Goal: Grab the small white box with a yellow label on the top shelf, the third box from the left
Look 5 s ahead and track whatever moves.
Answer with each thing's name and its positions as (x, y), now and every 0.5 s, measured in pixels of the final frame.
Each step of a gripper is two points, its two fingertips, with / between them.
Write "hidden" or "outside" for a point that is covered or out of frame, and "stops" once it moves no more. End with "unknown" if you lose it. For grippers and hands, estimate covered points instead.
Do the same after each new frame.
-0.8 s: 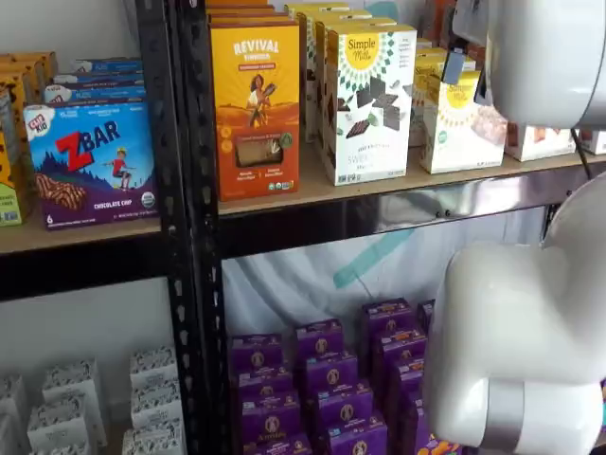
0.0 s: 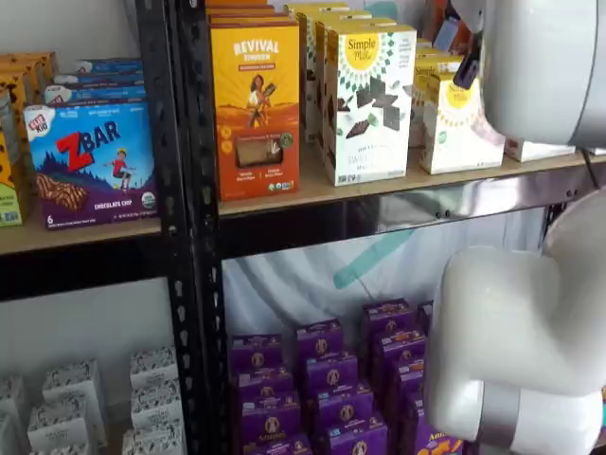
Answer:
small white box with yellow label: (464, 122) (464, 122) (464, 122) (464, 122) (464, 122) (464, 122) (464, 122) (464, 122) (467, 121) (482, 121) (490, 127)
robot gripper: (461, 86)/(440, 49) (465, 95)/(443, 59) (469, 104)/(446, 68) (474, 111)/(449, 75) (475, 116)/(450, 79) (471, 118)/(451, 81) (466, 117)/(453, 86) (462, 115)/(455, 92) (465, 113)/(458, 92) (480, 110)/(472, 90) (489, 116)/(481, 95)

